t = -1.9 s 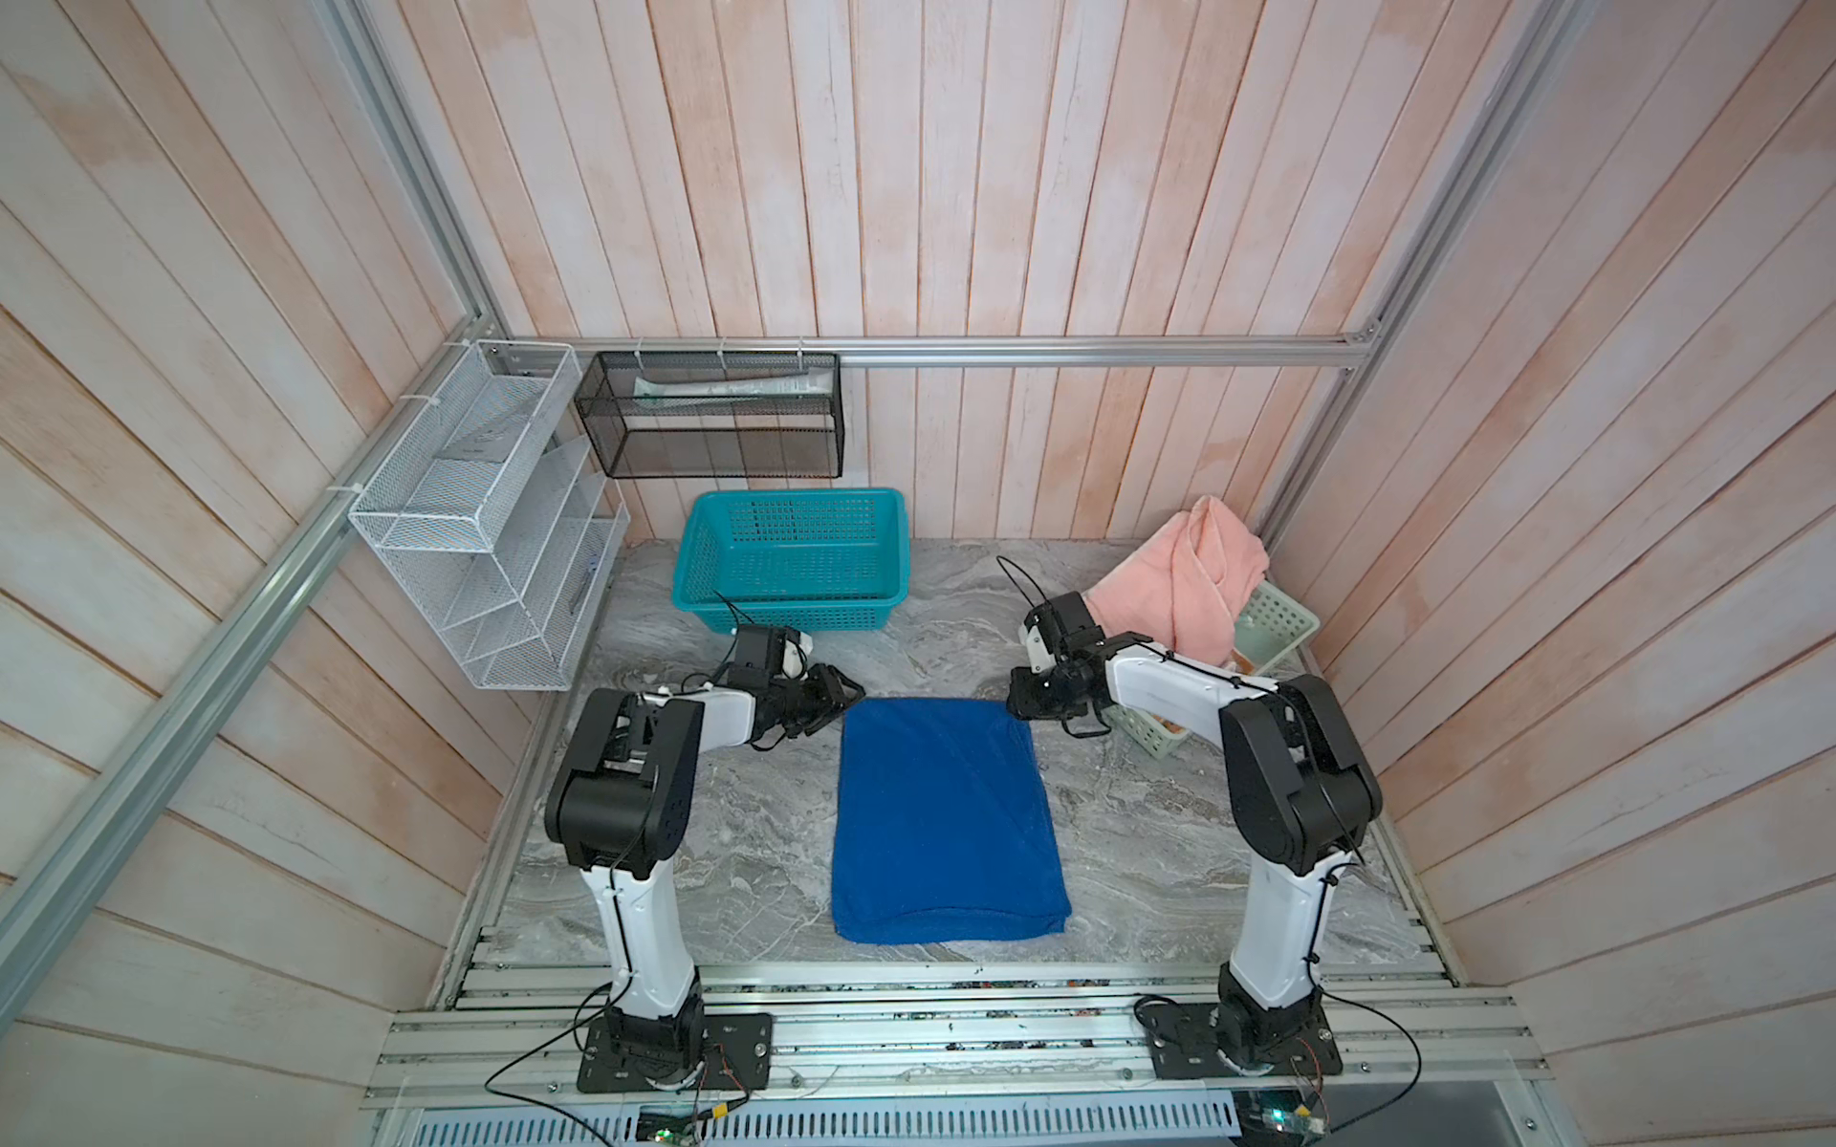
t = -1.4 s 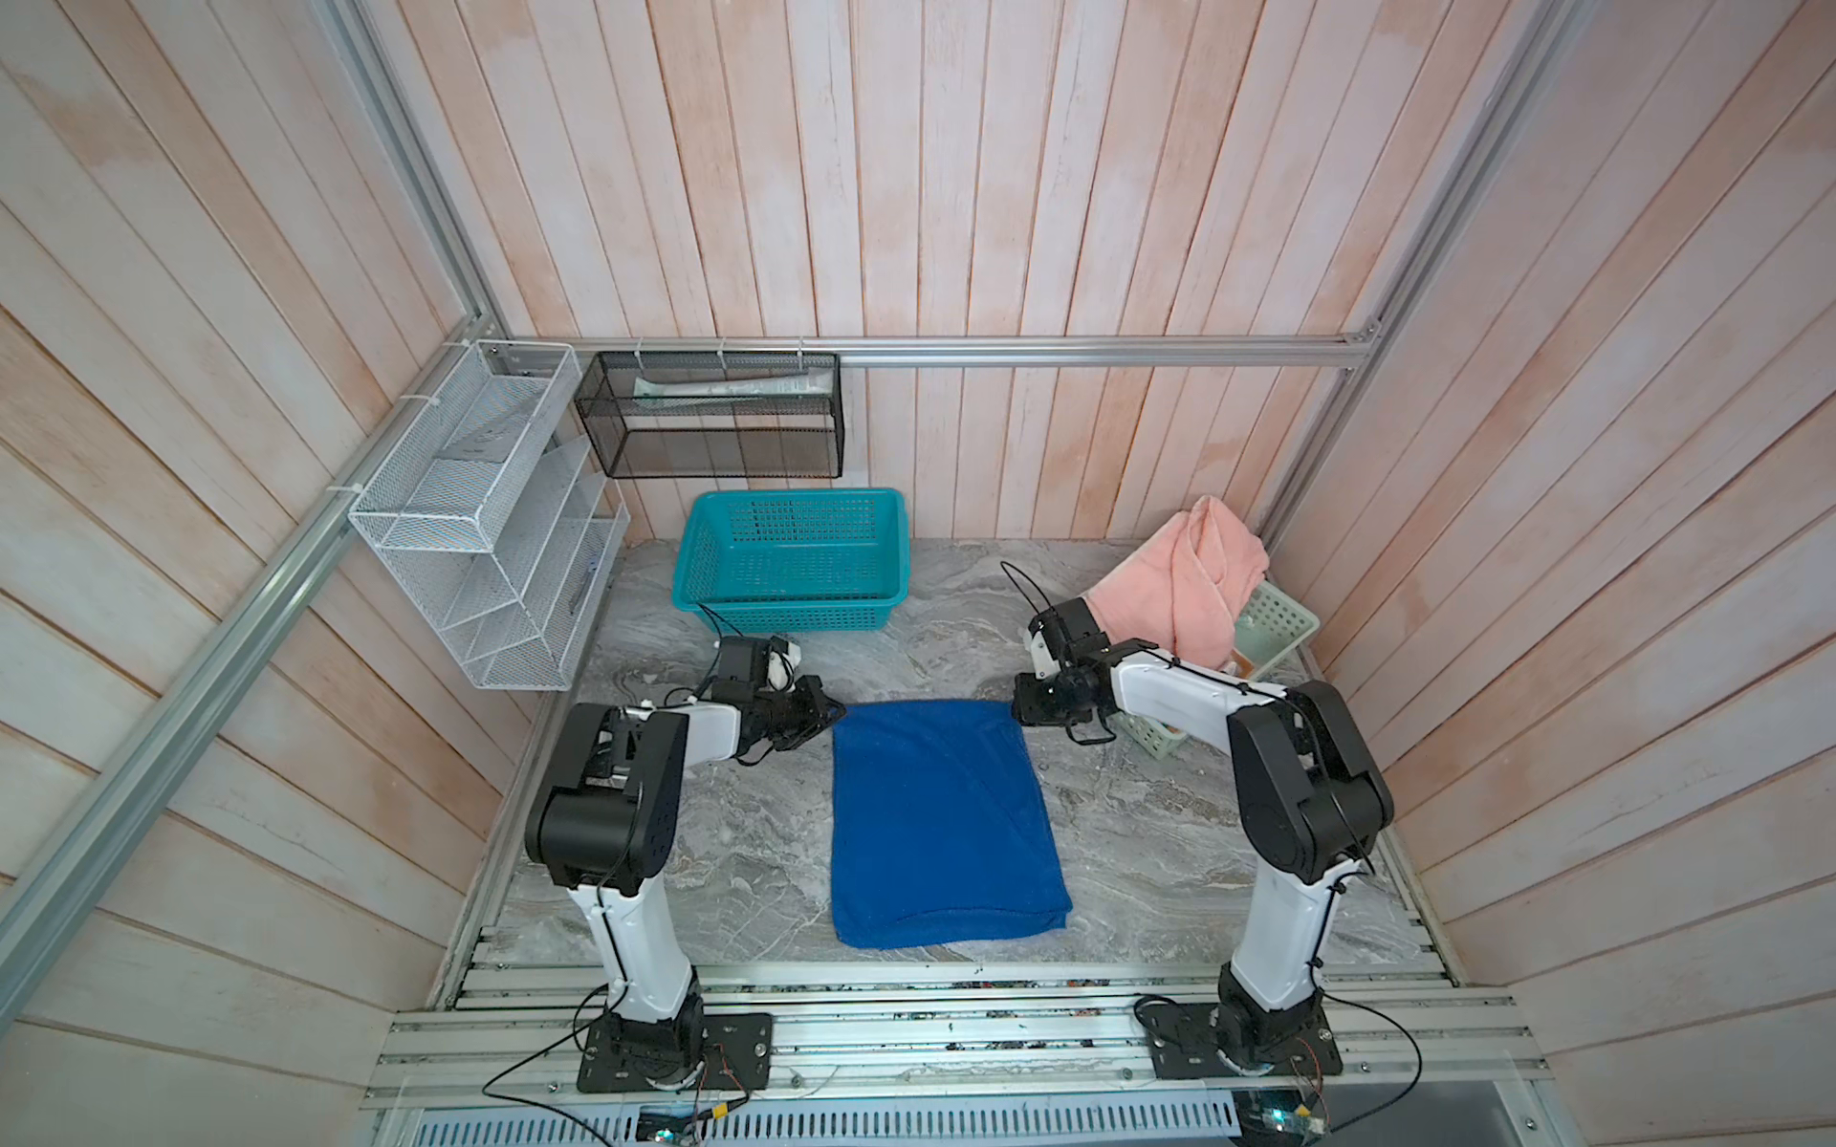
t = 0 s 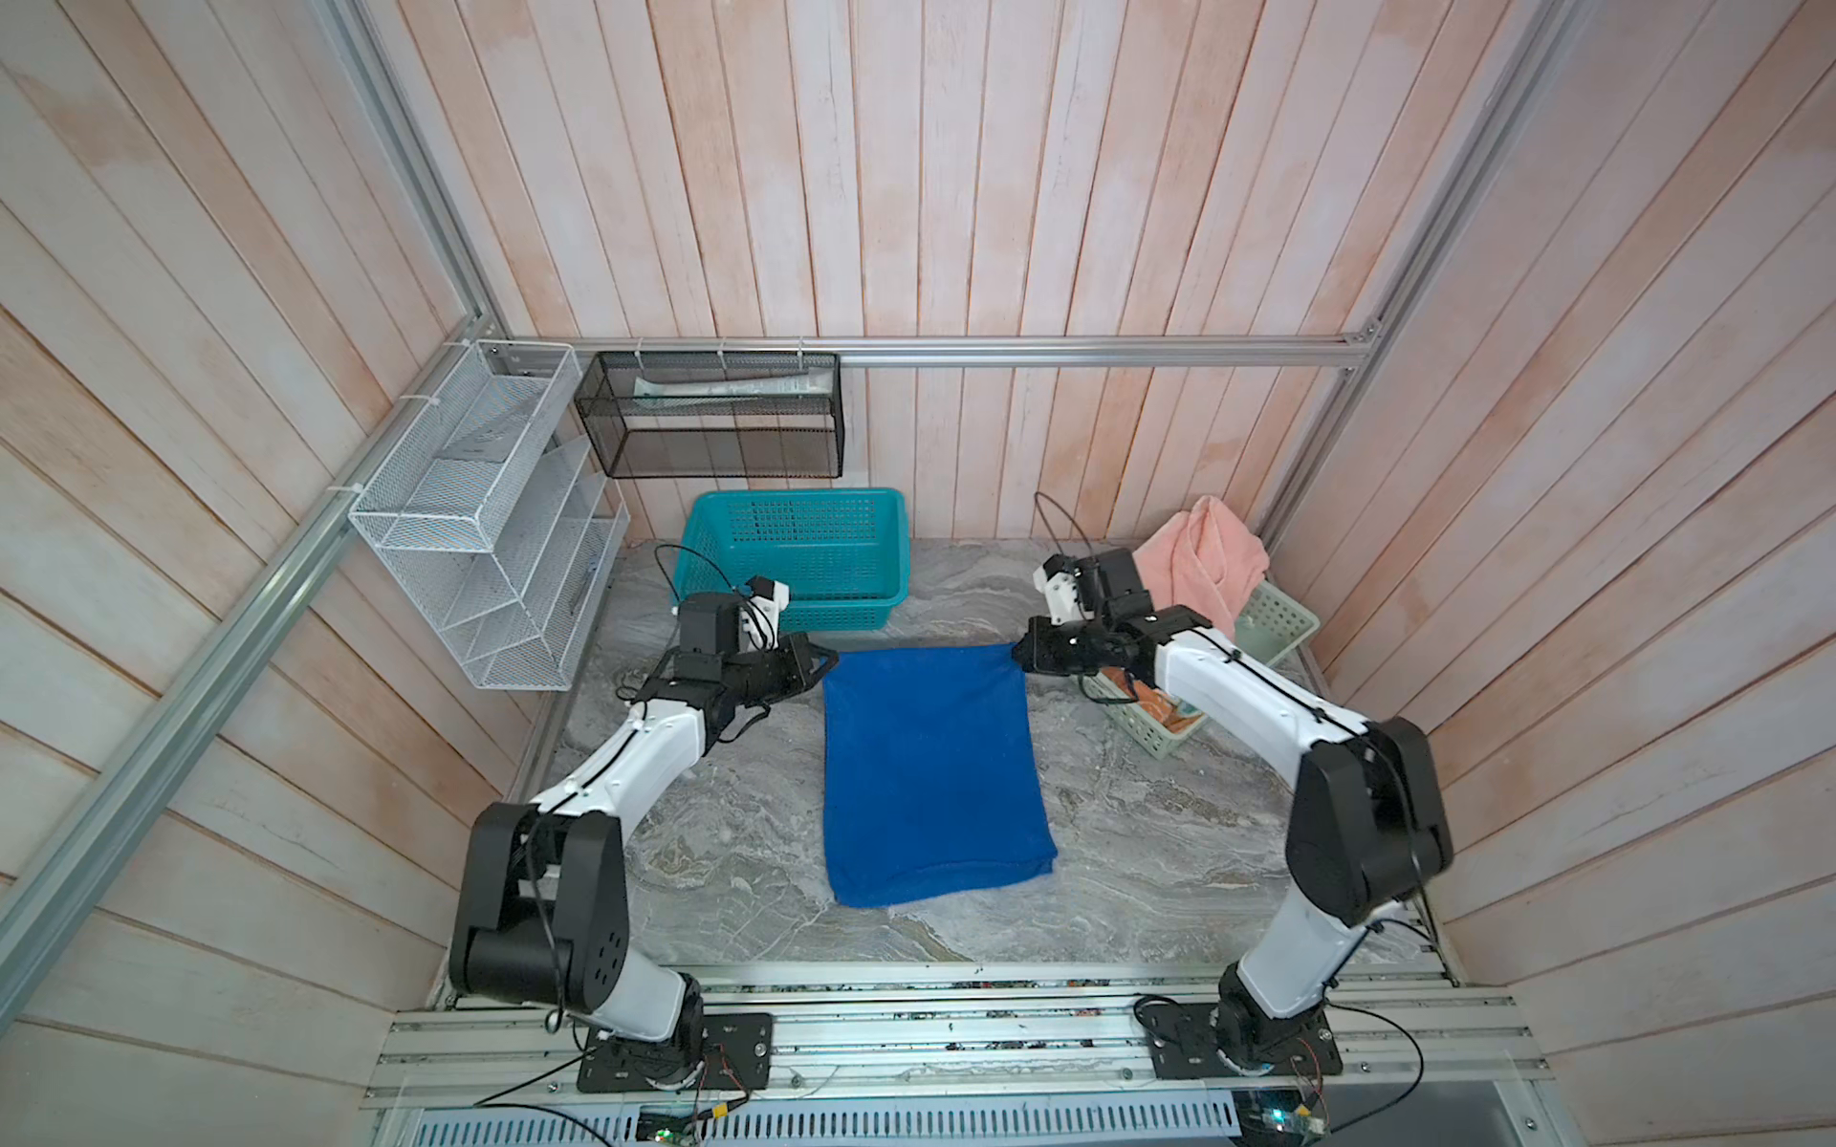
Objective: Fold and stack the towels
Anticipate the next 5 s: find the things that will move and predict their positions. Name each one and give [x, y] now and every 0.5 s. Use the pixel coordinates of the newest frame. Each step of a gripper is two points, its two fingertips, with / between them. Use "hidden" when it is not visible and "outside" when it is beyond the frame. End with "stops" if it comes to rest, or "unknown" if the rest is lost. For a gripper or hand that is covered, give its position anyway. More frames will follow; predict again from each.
blue towel: [932, 774] [932, 614] [950, 754] [924, 765] [919, 782] [919, 808] stops
robot's left gripper: [835, 658]/[835, 658] [816, 582]/[816, 582] [816, 625]/[816, 625] [826, 680]/[826, 680] [823, 670]/[823, 670] [814, 799]/[819, 795] [790, 818]/[809, 802] [818, 838]/[835, 823] [819, 812]/[819, 812] [783, 861]/[806, 841] [805, 831]/[832, 812]
robot's right gripper: [1012, 654]/[1012, 654] [1065, 596]/[1066, 595] [1089, 636]/[1089, 636] [1017, 684]/[1018, 684] [1021, 666]/[1021, 666] [1022, 794]/[1023, 794] [1031, 802]/[1053, 806] [1005, 807]/[1019, 809] [1024, 800]/[1024, 800] [1041, 851]/[1068, 855] [991, 818]/[1014, 817]

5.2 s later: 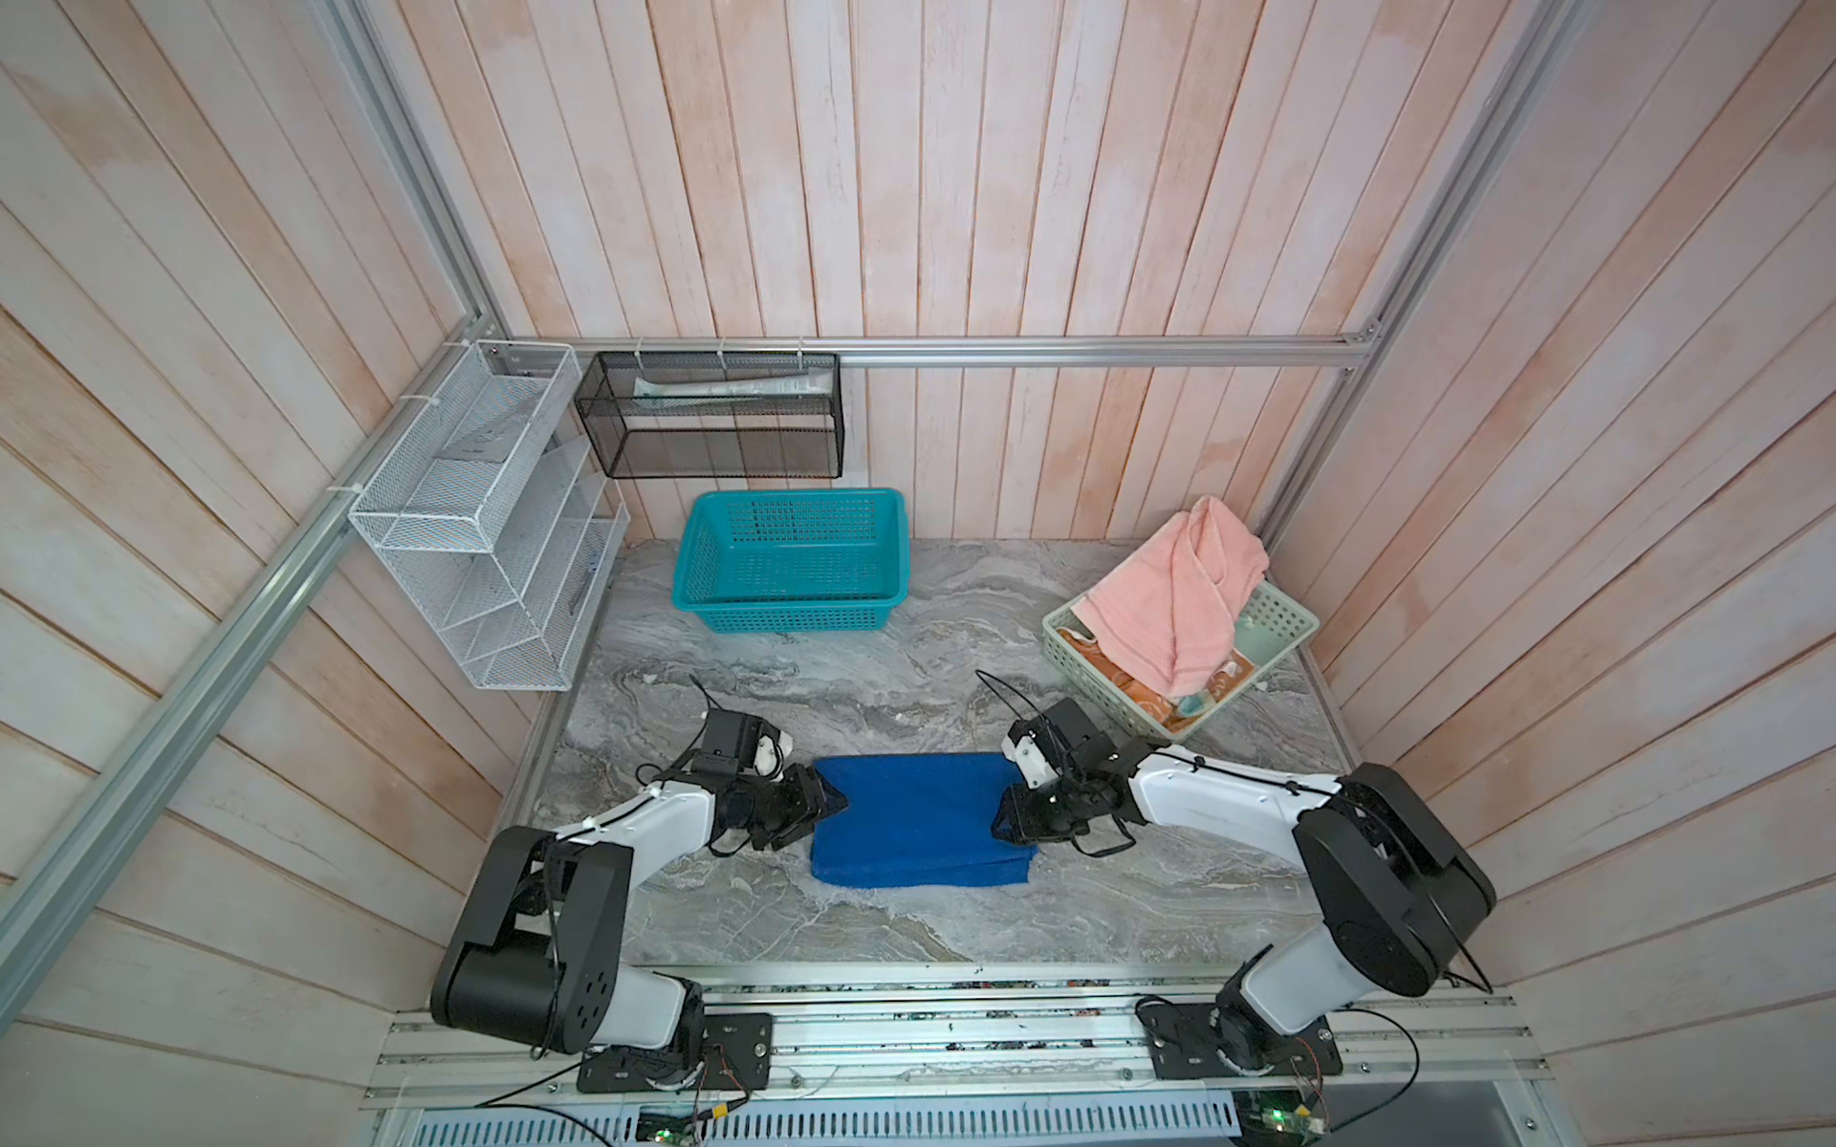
blue towel: [918, 817] [929, 812] [924, 786] [924, 791] [918, 797] [918, 803] [953, 763] [941, 671] [855, 626] [835, 617] [794, 635]
teal plastic basket: [792, 556] [792, 556] [792, 556] [792, 556] [772, 591] [775, 625] stops
robot's left gripper: [820, 824]/[846, 805] [853, 796]/[854, 796] [858, 747]/[859, 746] [856, 767]/[857, 767] [849, 772]/[849, 772] [852, 781]/[852, 781] [927, 687]/[927, 687] [944, 571]/[945, 571] [768, 587]/[769, 586] [771, 621]/[771, 621] [738, 619]/[739, 618]
robot's right gripper: [994, 830]/[1015, 829] [965, 687]/[989, 686] [907, 552]/[927, 555] [895, 584]/[899, 587] [884, 621]/[886, 623] [887, 639]/[901, 655] [948, 619]/[964, 630] [1013, 621]/[1029, 633] [987, 639]/[1004, 650] [906, 659]/[924, 671] [884, 670]/[900, 683]

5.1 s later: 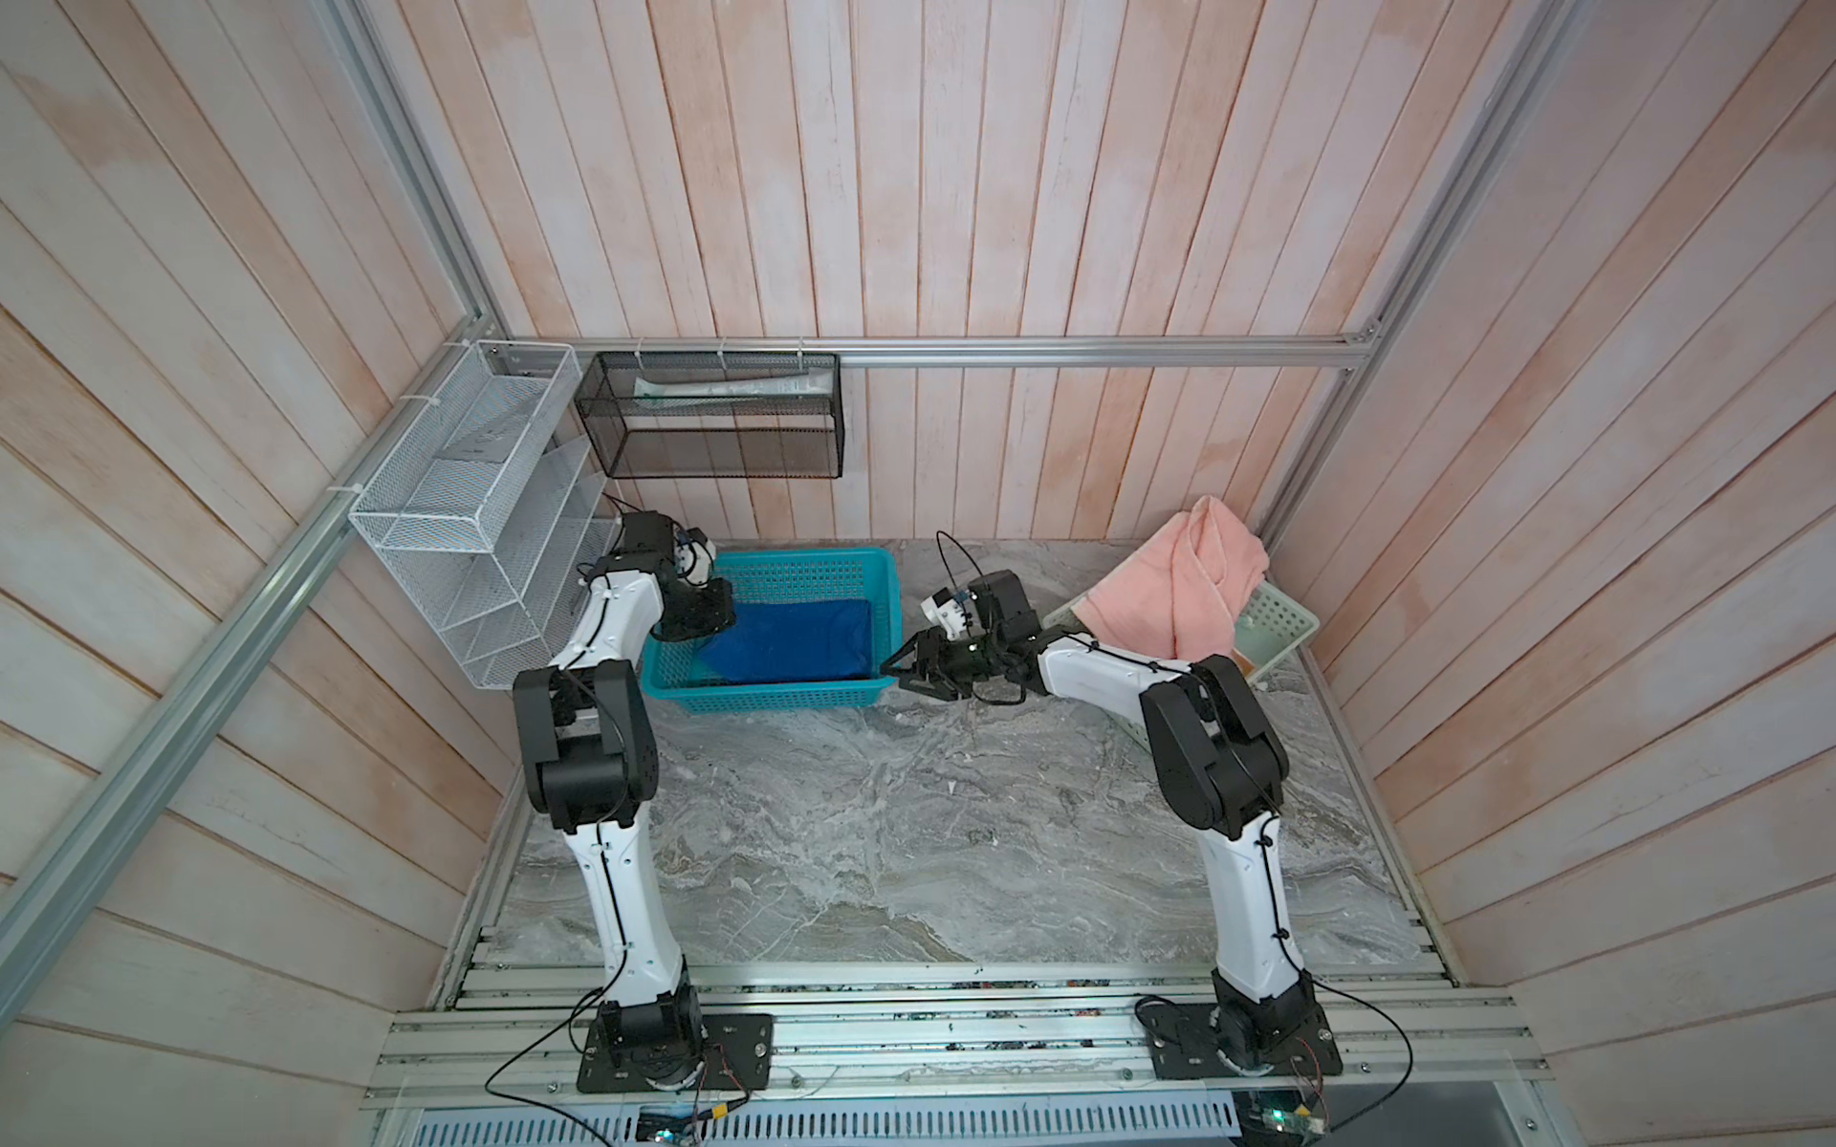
blue towel: [783, 639] [777, 642] [777, 642] [767, 638] [746, 625] stops
teal plastic basket: [775, 628] [775, 628] [775, 628] [764, 623] [731, 608] stops
pink towel: [1179, 594] [1179, 594] [1178, 594] [1171, 594] [1158, 581] [1139, 545] [935, 771] stops
robot's left gripper: [734, 620]/[734, 620] [678, 618]/[705, 614] [834, 593]/[857, 597] [933, 696]/[954, 705] [890, 671]/[910, 678] [895, 611]/[918, 619] [848, 650]/[876, 655] [917, 804]/[945, 816] [950, 789]/[983, 803] [944, 779]/[944, 779] [888, 843]/[888, 843]
robot's right gripper: [884, 671]/[900, 684] [907, 627]/[928, 637] [1111, 578]/[1144, 589] [1168, 628]/[1189, 634] [1209, 572]/[1210, 572] [1135, 427]/[1136, 427] [1008, 670]/[1036, 668] [1034, 749]/[1062, 752] [1018, 745]/[1045, 746] stops

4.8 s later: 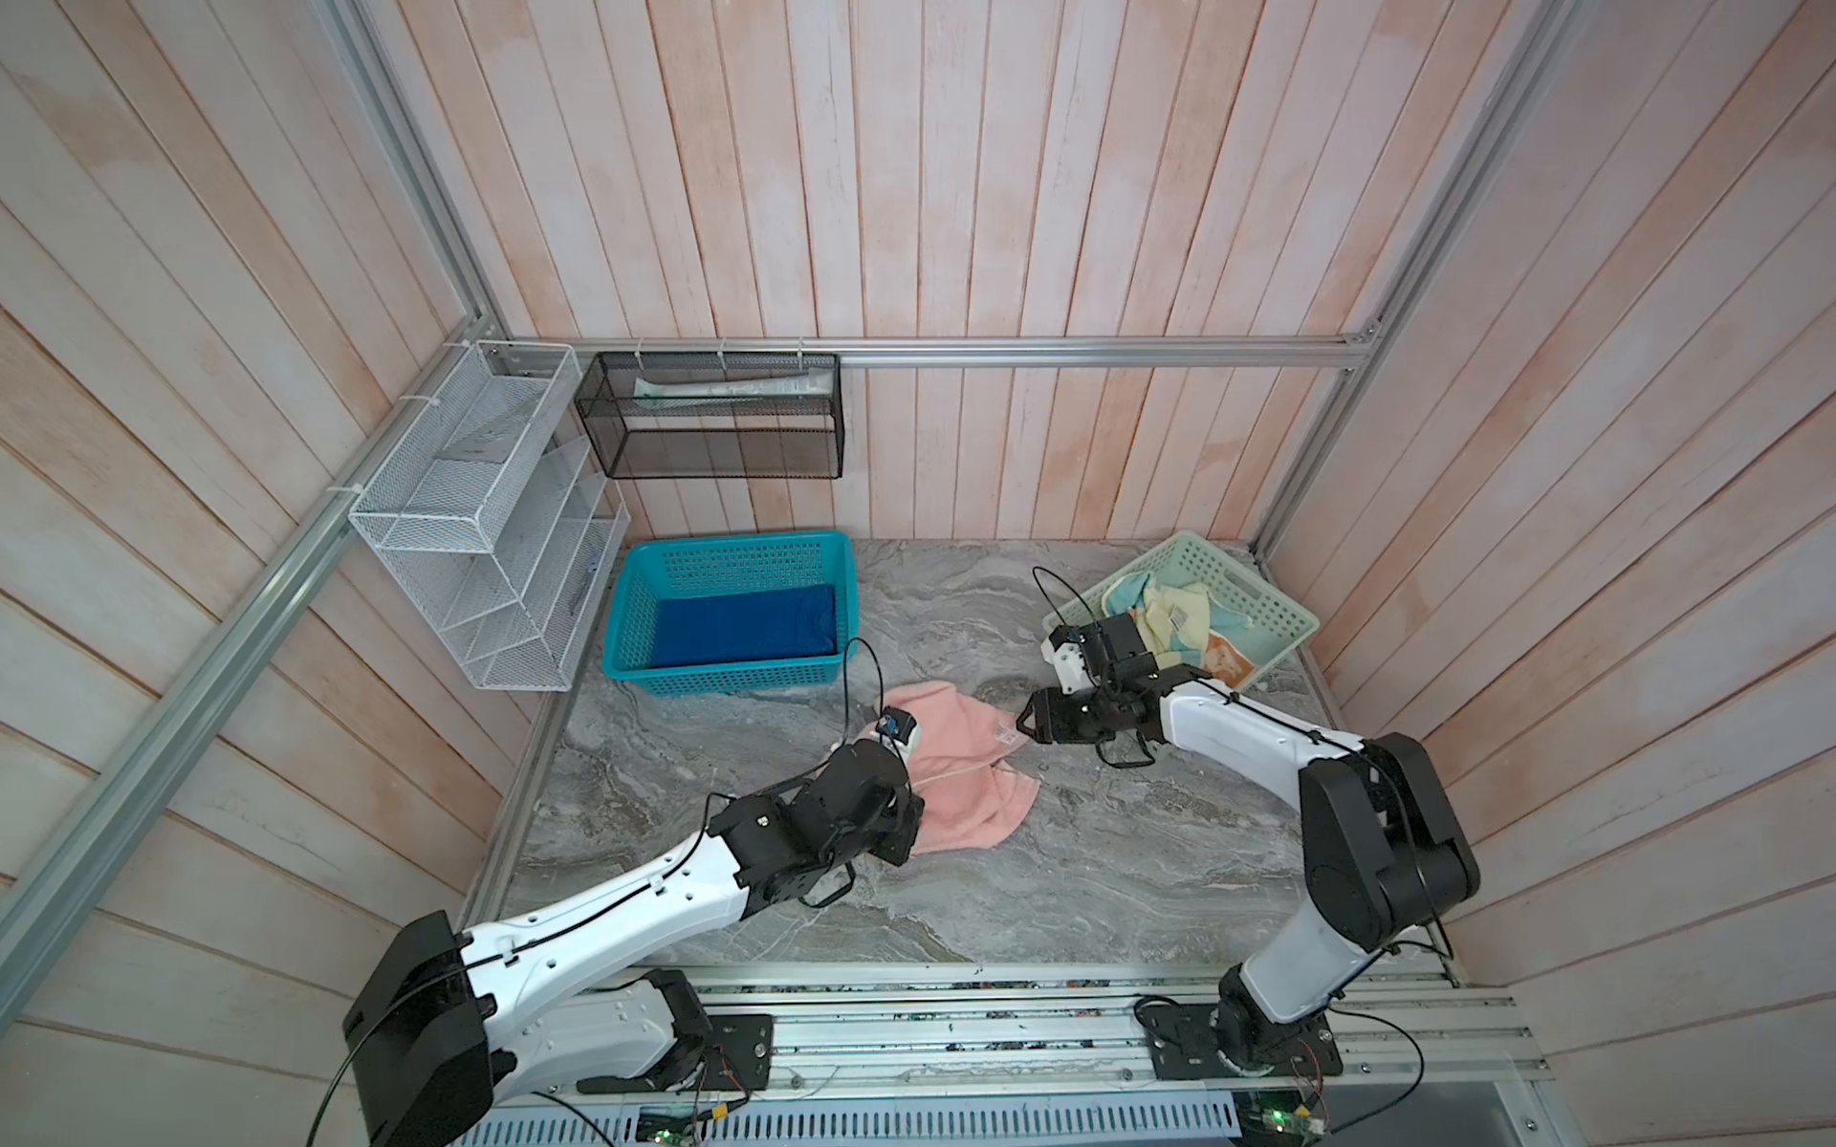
pink towel: [935, 768] [931, 773] [962, 741] [1016, 685] [1097, 599] [1023, 612] [1023, 539] [1005, 553] [988, 609] [978, 669] [973, 713]
robot's left gripper: [909, 799]/[909, 799] [886, 851]/[886, 851] [881, 805]/[881, 805] [903, 646]/[903, 646] [909, 424]/[909, 424] [889, 419]/[889, 419] [884, 422]/[884, 422] [824, 349]/[824, 349] [822, 337]/[822, 337] [862, 449]/[862, 449] [896, 609]/[896, 609]
robot's right gripper: [1018, 723]/[1046, 723] [1003, 748]/[1035, 746] [1026, 695]/[1027, 695] [1165, 539]/[1166, 538] [1326, 363]/[1328, 362] [1139, 386]/[1140, 386] [1212, 378]/[1213, 377] [1247, 348]/[1248, 347] [1134, 330]/[1136, 330] [1072, 455]/[1073, 455] [1055, 605]/[1056, 605]

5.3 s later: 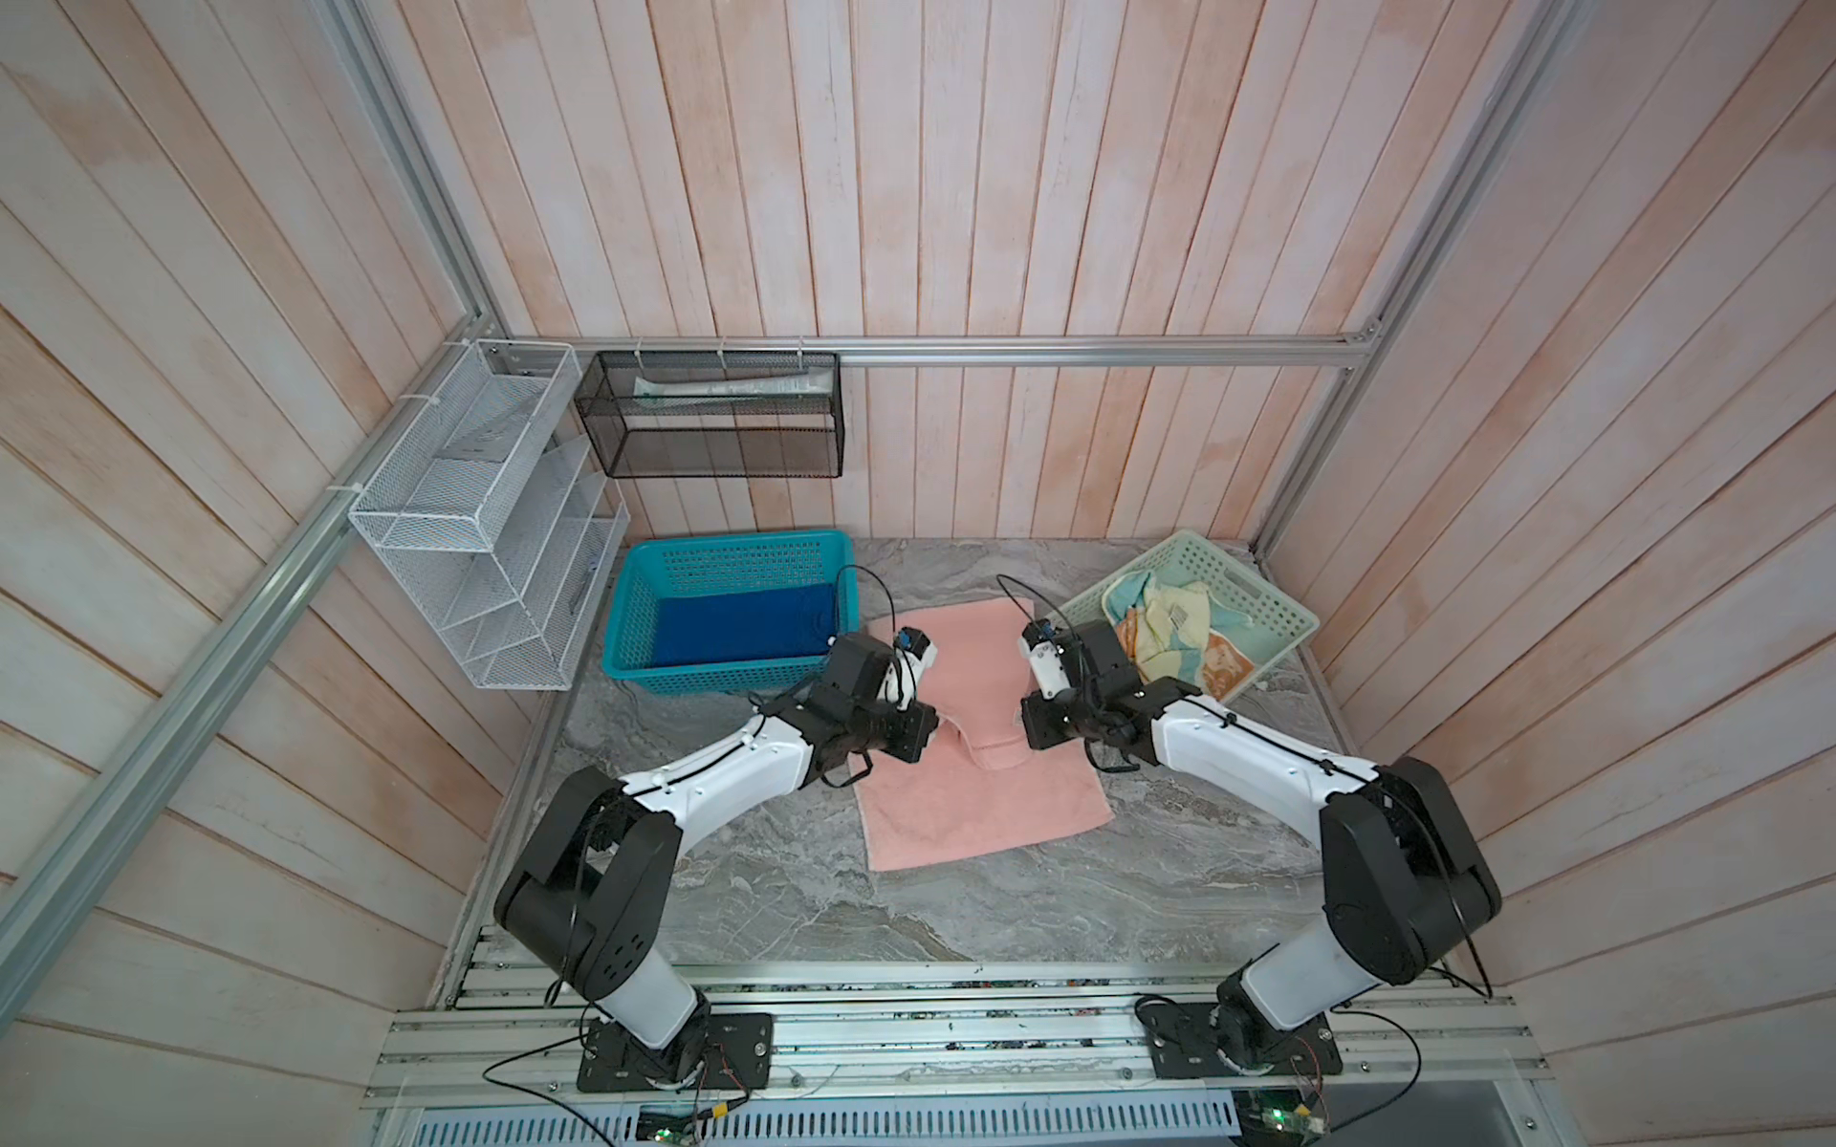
pink towel: [970, 740] [973, 772] [976, 804] [974, 810] [967, 768] [967, 751] [970, 790] [973, 820] [967, 793] [964, 788] [974, 831]
robot's left gripper: [934, 723]/[934, 723] [900, 821]/[900, 821] [890, 878]/[890, 878] [882, 823]/[882, 823] [866, 618]/[866, 618] [857, 554]/[857, 554] [866, 738]/[866, 738] [880, 862]/[880, 862] [841, 617]/[841, 617] [842, 581]/[842, 581] [862, 795]/[864, 797]
robot's right gripper: [1025, 712]/[1026, 711] [1042, 796]/[1043, 796] [1063, 857]/[1064, 857] [1052, 832]/[1053, 832] [1074, 632]/[1075, 632] [1085, 567]/[1086, 567] [1098, 764]/[1099, 764] [1096, 831]/[1097, 831] [1090, 632]/[1091, 632] [1105, 594]/[1106, 594] [1114, 814]/[1115, 815]

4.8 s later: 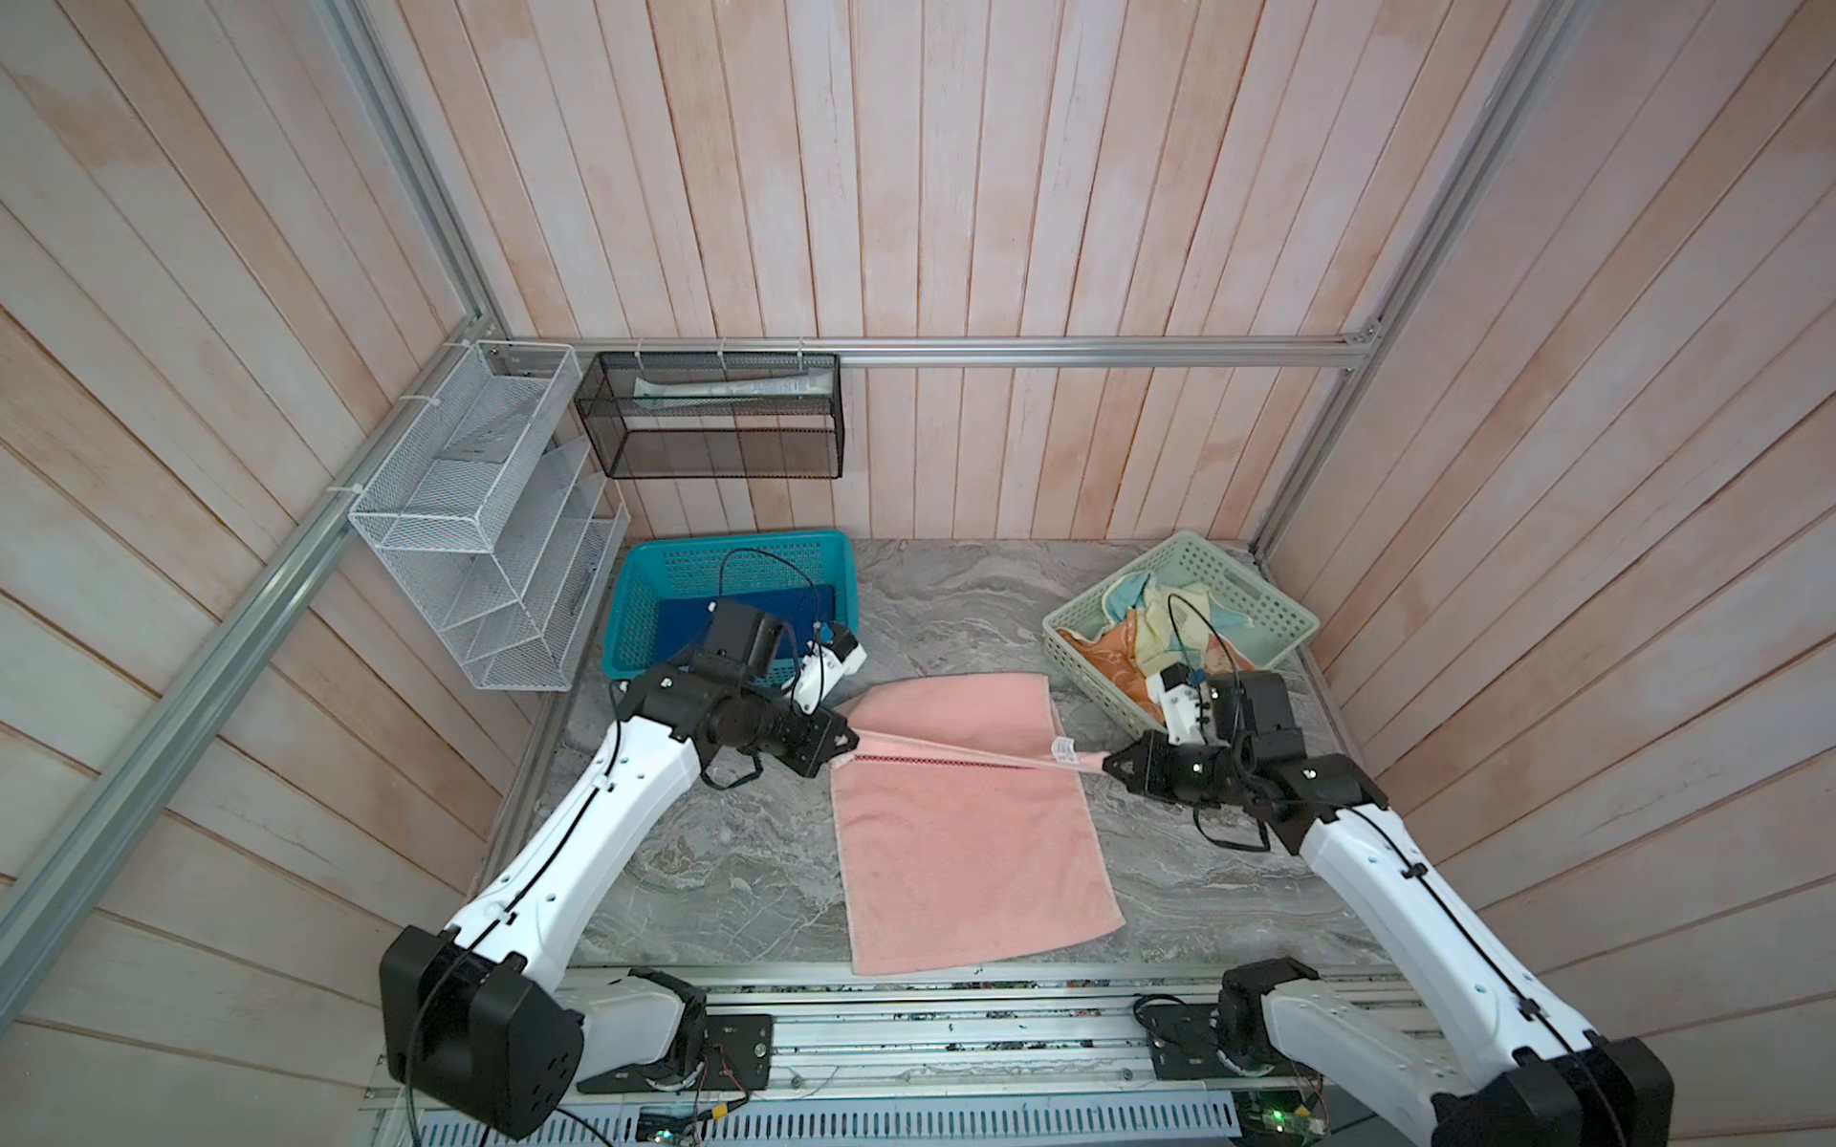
pink towel: [970, 826] [978, 837] [976, 832] [962, 791] [949, 764] stops
robot's left gripper: [851, 742]/[851, 742] [841, 775]/[867, 781] [867, 830]/[890, 822] [869, 743]/[888, 736] [820, 694]/[845, 685] [820, 693]/[845, 686] [867, 736]/[893, 735] [861, 730]/[861, 730] [795, 793]/[823, 788] [807, 816]/[831, 800] [820, 842]/[840, 825]
robot's right gripper: [1107, 764]/[1108, 765] [1130, 820]/[1131, 820] [1117, 834]/[1118, 834] [1096, 806]/[1096, 806] [1077, 767]/[1078, 767] [1074, 741]/[1075, 741] [1070, 741]/[1070, 742] [1072, 741]/[1073, 741] [1065, 823]/[1083, 829] [1067, 825]/[1088, 834] [1060, 817]/[1076, 823]

